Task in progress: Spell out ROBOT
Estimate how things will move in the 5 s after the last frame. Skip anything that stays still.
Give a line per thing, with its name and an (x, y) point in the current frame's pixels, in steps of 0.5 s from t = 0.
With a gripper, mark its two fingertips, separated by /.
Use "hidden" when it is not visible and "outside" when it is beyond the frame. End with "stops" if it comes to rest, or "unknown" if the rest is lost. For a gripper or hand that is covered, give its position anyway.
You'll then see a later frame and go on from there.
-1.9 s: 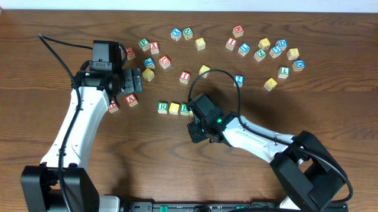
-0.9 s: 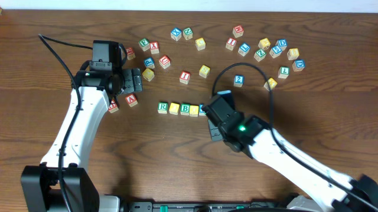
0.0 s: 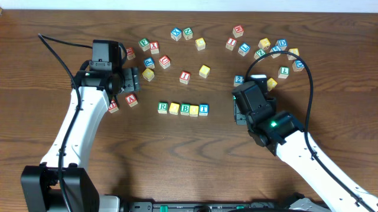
robot's left gripper: (109, 80)/(133, 78) (120, 90)/(127, 89) (131, 114)/(132, 114) (137, 108)/(138, 108) (146, 108)/(147, 108) (148, 107)/(149, 107) (161, 107)/(162, 107) (161, 107)/(162, 107) (152, 106)/(153, 106) (150, 104)/(151, 104) (158, 116)/(159, 116)
robot's right gripper: (242, 103)/(264, 102) (238, 103)/(267, 101) (240, 102)/(271, 101) (239, 101)/(270, 101) (239, 101)/(270, 100) (239, 102)/(270, 101) (239, 102)/(270, 102) (239, 103)/(270, 102) (239, 103)/(270, 102) (234, 101)/(264, 100) (230, 101)/(259, 100)

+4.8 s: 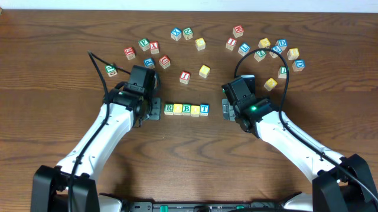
robot's left gripper: (150, 109)/(151, 109) (177, 119)/(178, 119) (185, 122)/(186, 122) (188, 123)/(189, 124) (198, 129)/(199, 129) (197, 125)/(198, 125) (187, 116)/(188, 117) (188, 117)/(189, 118) (189, 119)/(190, 119) (193, 119)/(193, 119) (193, 118)/(194, 118)
robot's right gripper: (232, 104)/(261, 103) (230, 100)/(258, 99) (238, 93)/(266, 95) (242, 87)/(271, 90) (240, 89)/(268, 91) stops

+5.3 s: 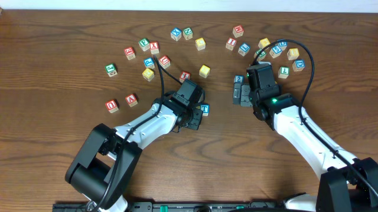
robot's left gripper: (193, 118)/(194, 119) (194, 117)/(195, 117) (194, 117)/(195, 117) (194, 116)/(195, 117) (194, 118)/(195, 119) (194, 125)/(195, 126) (174, 106)/(178, 107) (137, 100)/(155, 102) (121, 98)/(144, 98) stops
robot's right gripper: (239, 89)/(267, 90) (239, 89)/(267, 90) (239, 89)/(267, 90) (238, 89)/(267, 90) (238, 89)/(267, 90) (238, 89)/(267, 90) (241, 91)/(255, 92) (222, 105)/(223, 105) (220, 106)/(220, 106) (218, 104)/(218, 104) (216, 106)/(216, 106)

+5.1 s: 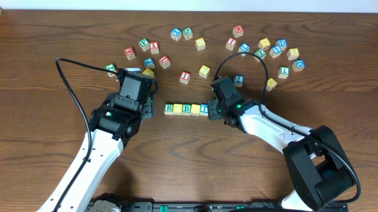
robot's left gripper: (121, 98)/(144, 98) (121, 97)/(145, 97) (121, 97)/(145, 97) (121, 97)/(145, 97) (121, 97)/(145, 97) (121, 97)/(145, 97) (121, 97)/(145, 97) (114, 93)/(138, 91) (100, 90)/(123, 86) stops
robot's right gripper: (216, 106)/(216, 106) (212, 108)/(212, 108) (212, 108)/(212, 108) (211, 108)/(211, 108) (210, 108)/(210, 108) (211, 108)/(211, 108) (218, 104)/(222, 104) (216, 98)/(238, 96) (223, 74)/(254, 70) (228, 75)/(258, 71) (228, 75)/(258, 71)

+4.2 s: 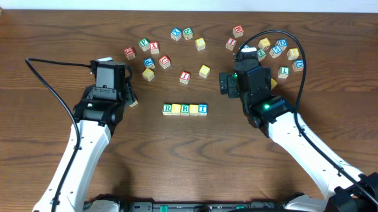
robot's left gripper: (99, 90)/(122, 86) (99, 91)/(123, 86) (99, 91)/(123, 86) (99, 91)/(123, 86) (100, 92)/(123, 87) (107, 87)/(130, 81) (116, 93)/(139, 92) (123, 108)/(144, 111) (125, 120)/(146, 123) (125, 125)/(146, 128) (123, 122)/(144, 126)

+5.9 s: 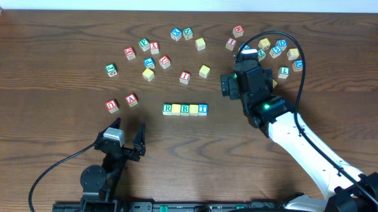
robot's right gripper: (228, 75)/(259, 72) (228, 75)/(259, 72) (228, 75)/(259, 72) (228, 75)/(259, 72) (228, 75)/(259, 71) (262, 67)/(296, 70) (268, 98)/(303, 95) (266, 114)/(299, 110) (264, 125)/(295, 121) (269, 123)/(301, 119) (273, 121)/(306, 119)

